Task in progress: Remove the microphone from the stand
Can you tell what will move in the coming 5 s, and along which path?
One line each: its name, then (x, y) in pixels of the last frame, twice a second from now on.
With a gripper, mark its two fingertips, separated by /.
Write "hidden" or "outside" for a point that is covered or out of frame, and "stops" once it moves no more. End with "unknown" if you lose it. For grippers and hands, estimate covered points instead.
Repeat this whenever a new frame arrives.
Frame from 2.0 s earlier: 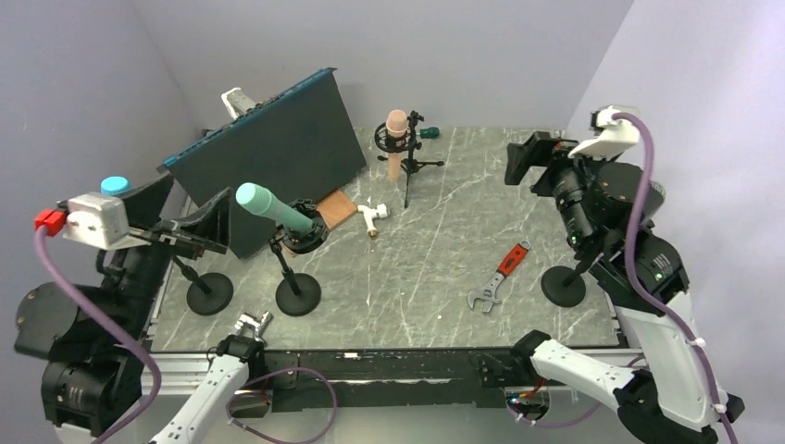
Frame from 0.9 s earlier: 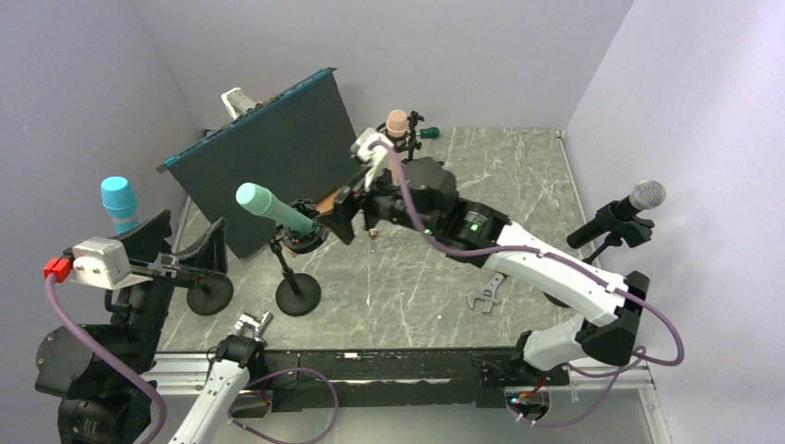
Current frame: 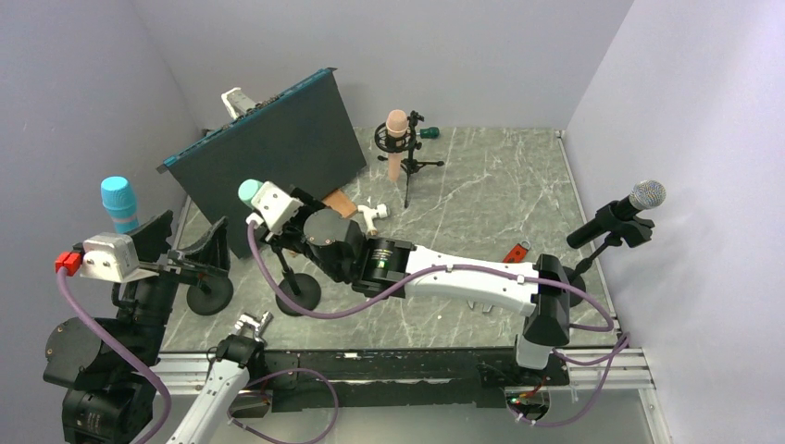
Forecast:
mint green microphone: (277, 207) (254, 170) (362, 111) (443, 168) (464, 221) (465, 221) (471, 225) stops
robot's left gripper: (172, 209)/(223, 214) (172, 209)/(224, 215) (173, 209)/(224, 215) (179, 208)/(229, 215) (191, 205)/(239, 213) (189, 206)/(238, 215) (193, 203)/(242, 210) (200, 201)/(248, 210) (208, 200)/(254, 210) (240, 209)/(280, 218) (254, 214)/(290, 222)
robot's right gripper: (271, 215)/(287, 194) (245, 178)/(259, 162) (342, 114)/(362, 102) (433, 165)/(448, 161) (455, 211)/(466, 206) (458, 214)/(468, 208) (460, 224)/(470, 219) (463, 225)/(476, 219) (455, 220)/(480, 211) (422, 225)/(453, 219) (337, 275)/(358, 255)

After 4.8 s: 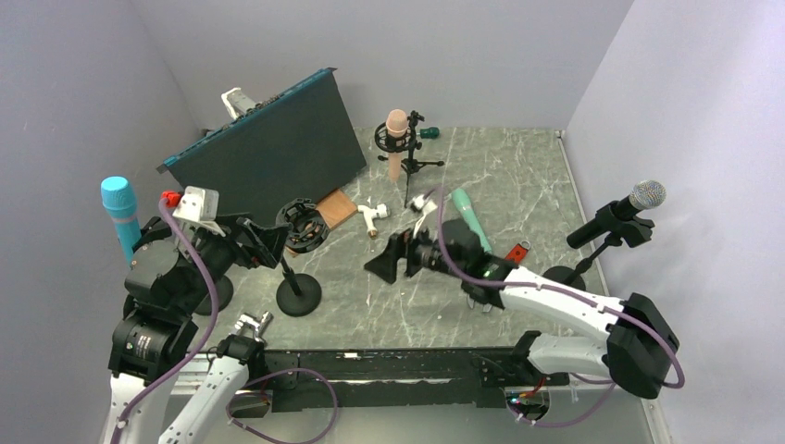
black round-base stand with shock mount: (297, 256) (296, 256) (297, 253) (308, 245) (326, 233) (335, 227) (335, 227) (335, 227) (335, 233) (335, 238) (337, 240)
robot's left gripper: (253, 214)/(290, 222) (247, 217)/(284, 225) (240, 222)/(278, 230) (239, 223)/(278, 231) (279, 218)/(308, 224) (297, 208)/(324, 210) (301, 201)/(322, 200) (313, 207)/(325, 206) (319, 216)/(327, 216) (321, 232)/(328, 231) (311, 236)/(330, 234)
robot's right gripper: (365, 264)/(387, 250) (305, 280)/(330, 255) (273, 269)/(292, 250) (285, 259)/(286, 258) (314, 239)/(315, 238) (319, 265)/(342, 237) (354, 264)/(381, 238) (388, 263)/(418, 242) (390, 270)/(419, 251) (393, 270)/(423, 252) (400, 245)/(433, 236)

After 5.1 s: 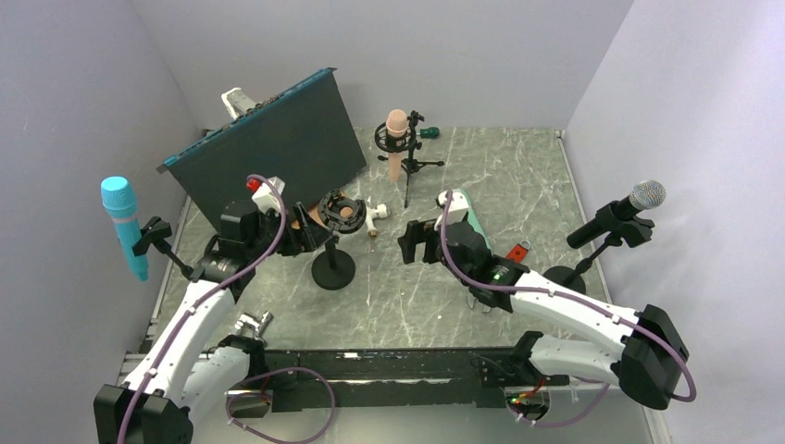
peach microphone: (396, 145) (396, 145) (396, 145) (396, 145) (396, 144) (399, 128) (415, 93) (454, 103) (474, 164) (476, 216) (472, 239)
robot's left gripper: (309, 236)/(331, 234) (293, 207)/(321, 213) (290, 126)/(323, 139) (281, 145)/(314, 160) (283, 144)/(314, 159) (283, 144)/(314, 158) (284, 145)/(315, 158) (285, 145)/(315, 158) (287, 147)/(316, 159) (289, 148)/(318, 160) (292, 149)/(321, 161)
robot's right gripper: (400, 238)/(434, 230) (403, 182)/(441, 181) (390, 132)/(429, 131) (383, 126)/(409, 123) (387, 129)/(407, 126) (389, 117)/(410, 114) (397, 75)/(420, 73) (449, 81)/(474, 80) (475, 136)/(500, 135) (470, 203)/(492, 197) (450, 221)/(467, 211)

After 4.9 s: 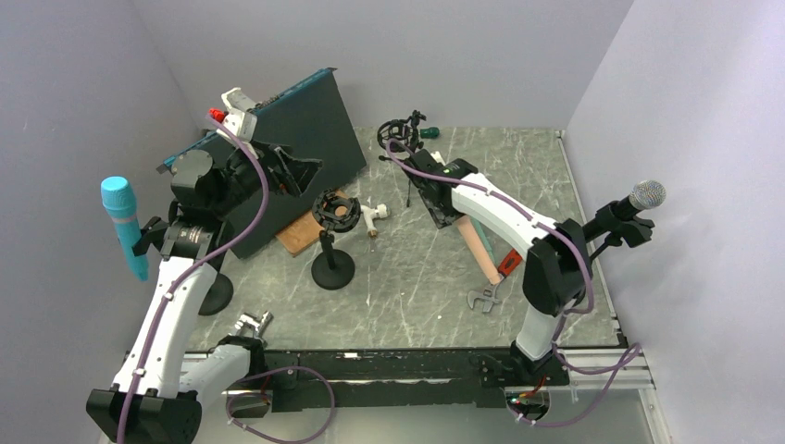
peach microphone: (473, 239) (464, 236) (454, 242) (454, 239) stops
robot's right gripper: (453, 221)/(470, 212) (443, 212)/(460, 204) (435, 214)/(452, 207) (436, 213)/(453, 207) (432, 214)/(457, 204) (430, 185)/(461, 178) (427, 138)/(445, 147) (423, 140)/(425, 155) (422, 137)/(421, 148) (418, 138)/(417, 148) (417, 141)/(416, 147)

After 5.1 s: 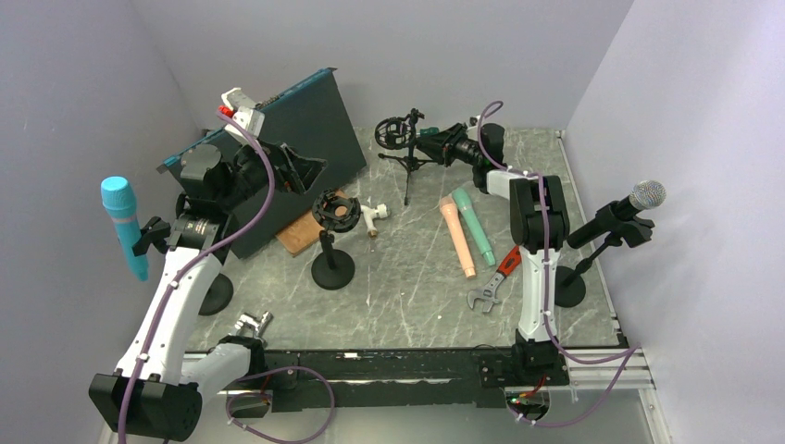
robot's right gripper: (417, 141)/(417, 146) (416, 142)/(419, 144) (416, 142)/(420, 142) (405, 149)/(415, 144) (423, 143)/(436, 149) (415, 143)/(418, 155) (415, 140)/(416, 144) stops

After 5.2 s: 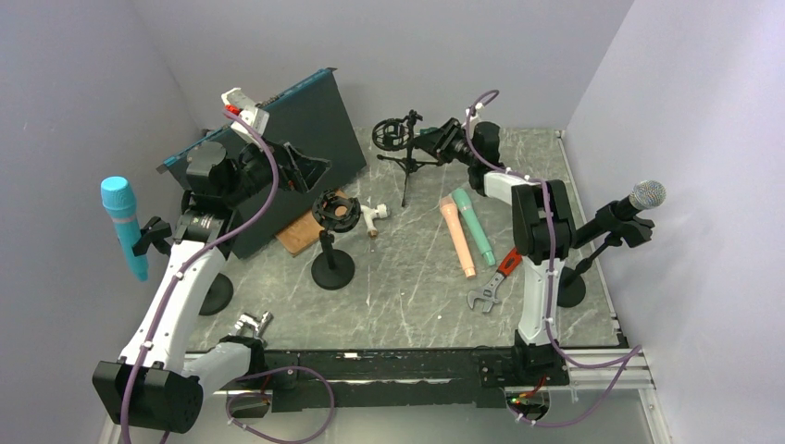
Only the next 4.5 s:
black tripod stand with shock mount: (404, 151) (404, 151) (405, 151) (405, 148) (405, 147) (397, 150) (381, 157) (389, 160) (392, 157) (392, 155)
robot's right gripper: (413, 141)/(417, 146) (412, 144)/(414, 154) (414, 145)/(415, 149) (414, 142)/(415, 147) (414, 141)/(416, 145) (413, 145)/(416, 145) (394, 156)/(399, 151) (405, 156)/(410, 152) (409, 161)/(435, 153) (408, 199)/(438, 197)

